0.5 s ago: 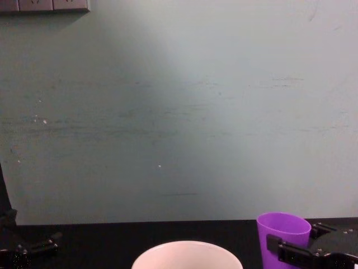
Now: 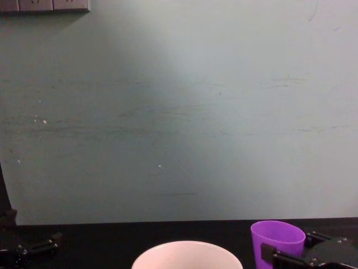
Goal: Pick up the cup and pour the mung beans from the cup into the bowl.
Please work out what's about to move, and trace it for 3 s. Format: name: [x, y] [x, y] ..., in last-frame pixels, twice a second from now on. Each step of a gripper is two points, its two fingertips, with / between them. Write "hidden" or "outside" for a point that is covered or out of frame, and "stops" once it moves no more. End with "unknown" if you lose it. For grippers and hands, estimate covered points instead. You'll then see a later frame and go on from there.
right gripper: [263, 251]/[299, 238] [262, 258]/[298, 243] [261, 265]/[296, 249] [258, 268]/[294, 245] [260, 250]/[295, 226] [295, 184]/[338, 171] [325, 191]/[352, 180]

